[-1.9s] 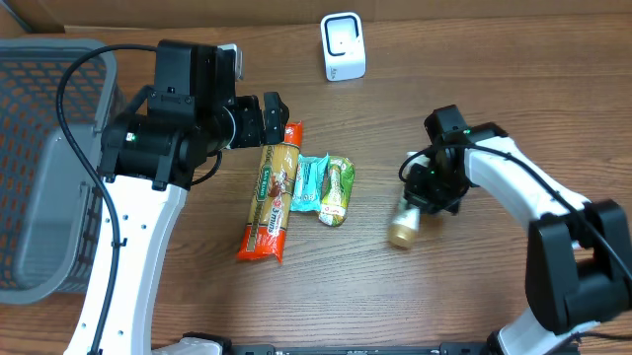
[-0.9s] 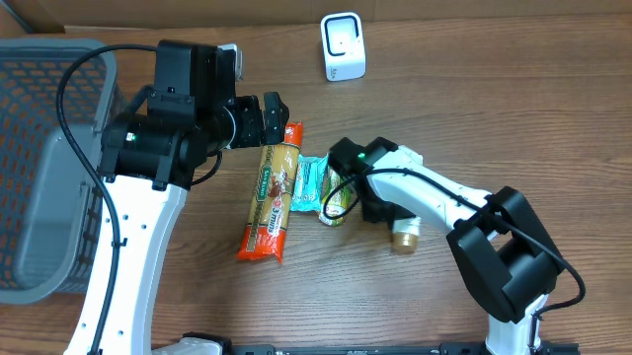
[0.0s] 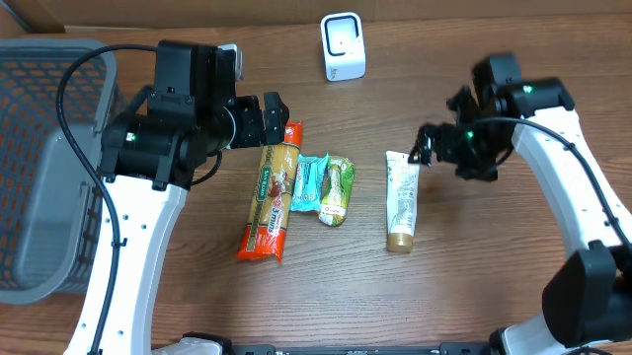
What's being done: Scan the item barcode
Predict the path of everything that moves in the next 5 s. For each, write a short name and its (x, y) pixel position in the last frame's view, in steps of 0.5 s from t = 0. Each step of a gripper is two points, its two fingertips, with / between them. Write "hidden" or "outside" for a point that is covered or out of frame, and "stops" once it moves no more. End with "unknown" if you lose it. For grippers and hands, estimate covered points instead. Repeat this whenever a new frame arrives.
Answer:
white tube with gold cap: (402, 201) (402, 201) (402, 201) (412, 195) (436, 178) (445, 172) (445, 171) (442, 168) (438, 164) stops
right gripper: (412, 158)/(423, 161) (394, 204)/(407, 205) (368, 224)/(379, 223) (374, 222)/(383, 222) (422, 187)/(429, 191) (441, 168)/(452, 181) (437, 161)/(447, 186) (423, 167)/(432, 189) (416, 185)/(423, 190) (427, 153)/(439, 168) (428, 152)/(439, 178)

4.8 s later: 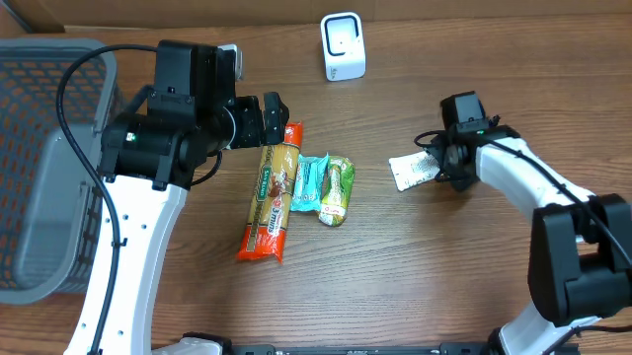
white tube with gold cap: (438, 164) (440, 161) (441, 165) (441, 175) (440, 175) (440, 175) (436, 174) (433, 172) (431, 186) (425, 186) (404, 140)
right gripper: (431, 149)/(439, 177) (424, 157)/(438, 180) (419, 173)/(436, 185) (432, 177)/(447, 178) (446, 163)/(460, 166) (432, 175)/(444, 180) (433, 177)/(444, 184) (431, 174)/(440, 180) (432, 188)/(440, 192) (427, 190)/(435, 193) (406, 150)/(412, 155)

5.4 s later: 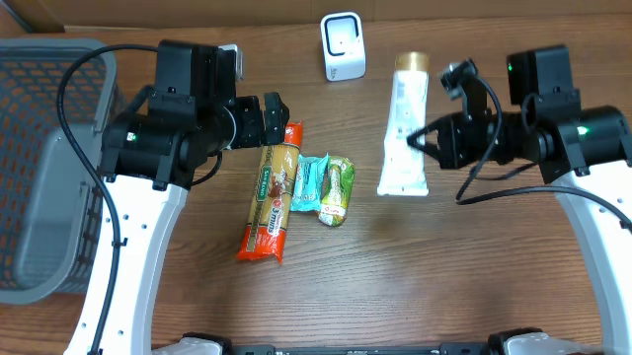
white tube with gold cap: (407, 126) (385, 70) (365, 17) (365, 28) (365, 31) (360, 29) (398, 69) (458, 132) (490, 166) stops
right gripper: (407, 139)/(413, 145) (384, 77)/(391, 82) (363, 20)/(370, 24) (358, 32)/(364, 36) (356, 35)/(362, 40) (356, 32)/(363, 36) (391, 63)/(399, 77) (444, 112)/(453, 140) (448, 131)/(463, 159) (389, 145)/(409, 161) (326, 190)/(341, 200)

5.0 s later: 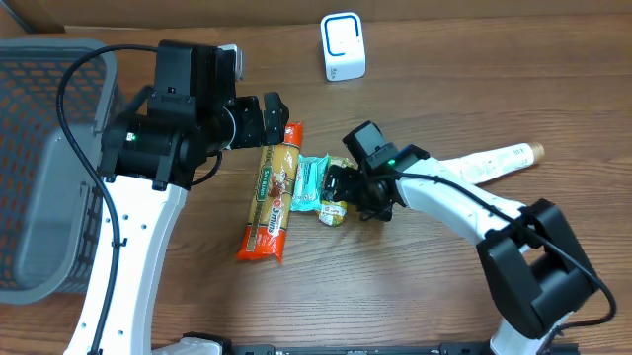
green snack packet: (337, 190) (339, 191) (350, 170) (364, 131) (384, 89) (390, 28) (363, 18) (356, 29) (357, 31) (357, 29) (369, 25)
right gripper: (326, 189)/(341, 199) (331, 194)/(347, 203) (344, 180)/(353, 186) (357, 151)/(364, 157) (375, 110)/(382, 115) (383, 44)/(390, 49) (361, 24)/(368, 29) (355, 34)/(362, 38) (355, 35)/(362, 38) (355, 34)/(362, 38) (367, 38)/(374, 43)

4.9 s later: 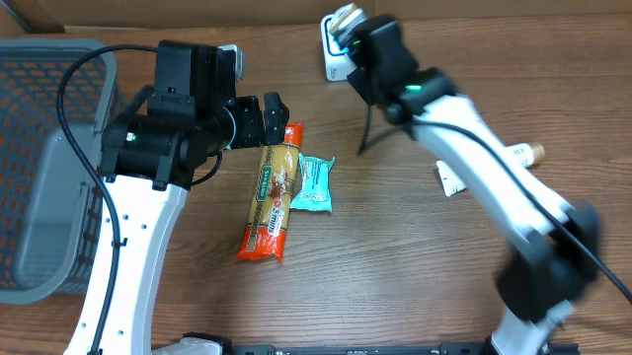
white tube with gold cap: (490, 166) (490, 166) (492, 172) (495, 178) stops
green snack packet: (354, 23) (435, 79) (473, 134) (476, 148) stops
teal packet: (313, 183) (313, 183) (313, 183) (313, 183) (313, 183) (312, 183) (324, 187) (383, 206) (418, 217) stops
right gripper: (353, 31)/(359, 35) (421, 89)/(428, 96) (450, 136)/(460, 145) (450, 141)/(461, 151) (416, 148)/(427, 157) (361, 168)/(371, 176) (328, 187)/(337, 192) (377, 202)/(385, 202) (407, 212)/(414, 209) stops

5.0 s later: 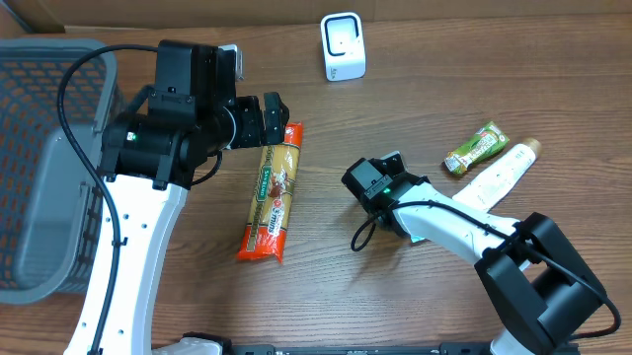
teal packet: (415, 216) (414, 213) (408, 214) (340, 202) (333, 199) (349, 203) (382, 203) (346, 189) (321, 207) (321, 212) (320, 214)
right gripper: (405, 215)/(413, 211) (406, 212)/(414, 209) (402, 214)/(410, 212) (331, 192)/(338, 196) (324, 187)/(331, 191) (342, 191)/(349, 195) (376, 194)/(383, 196) (337, 182)/(344, 186) (314, 200)/(321, 203) (315, 204)/(324, 206) (310, 212)/(325, 214)

